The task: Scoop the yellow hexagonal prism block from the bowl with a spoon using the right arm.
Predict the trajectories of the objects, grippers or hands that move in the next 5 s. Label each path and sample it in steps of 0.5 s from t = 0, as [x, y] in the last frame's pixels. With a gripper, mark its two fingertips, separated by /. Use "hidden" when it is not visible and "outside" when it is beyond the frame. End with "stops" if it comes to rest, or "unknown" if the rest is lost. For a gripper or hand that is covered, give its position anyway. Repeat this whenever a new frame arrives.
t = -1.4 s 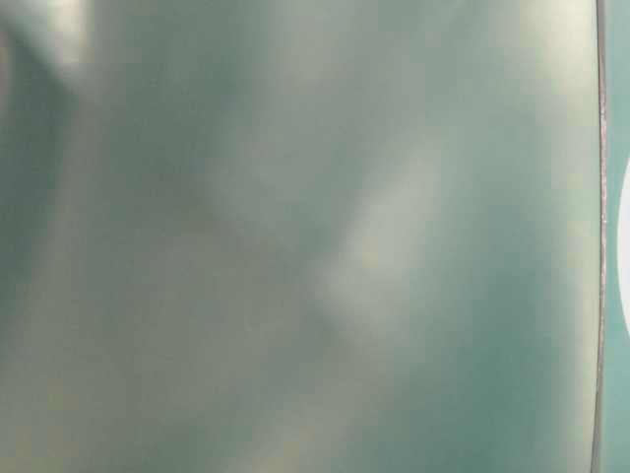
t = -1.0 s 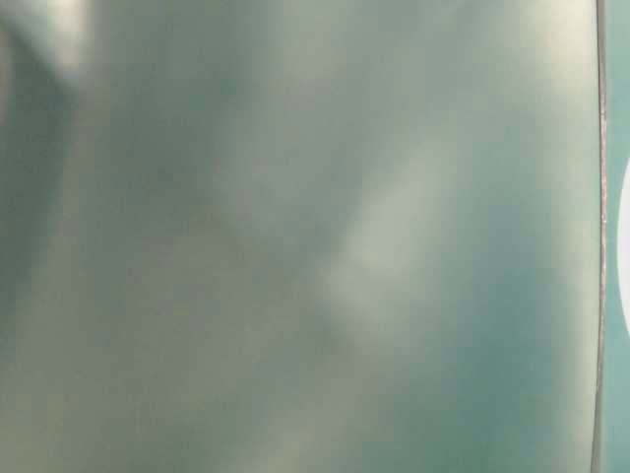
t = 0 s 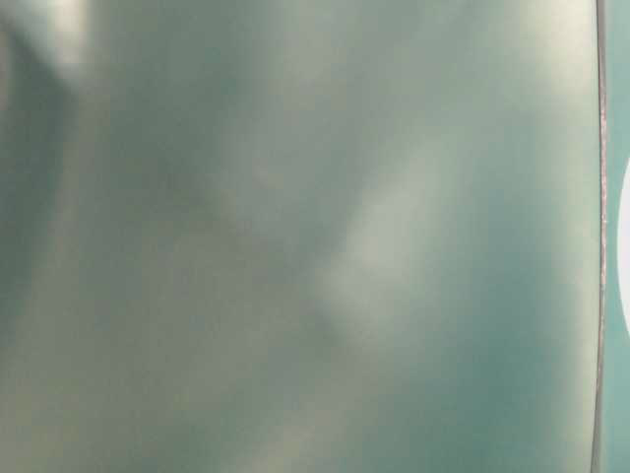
red spoon: hidden hidden hidden hidden hidden hidden [612, 92] [583, 104] [569, 124] [593, 119] [614, 115]
robot's right gripper: outside outside outside outside outside outside outside [489, 43]/[498, 58] [529, 85]/[535, 90] [559, 107]/[557, 102] [597, 112]/[590, 107]

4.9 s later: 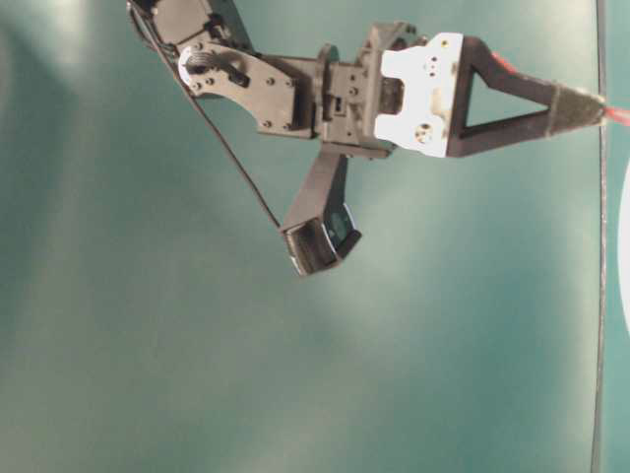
red spoon: [612, 115] [620, 115] [624, 137] [626, 166] [626, 192] [624, 218] [621, 243] [611, 254] [582, 258] [505, 243] [392, 187]
yellow hexagonal block: hidden hidden hidden hidden hidden hidden hidden hidden hidden [521, 322] [399, 263]
robot's right gripper: [594, 109]/[587, 103] [617, 123]/[607, 117] outside/[628, 143] outside outside/[626, 213] outside/[620, 224] [599, 265]/[592, 247] [574, 266]/[570, 249] [567, 250]/[564, 234] [475, 219]/[483, 206] [348, 146]/[371, 144]

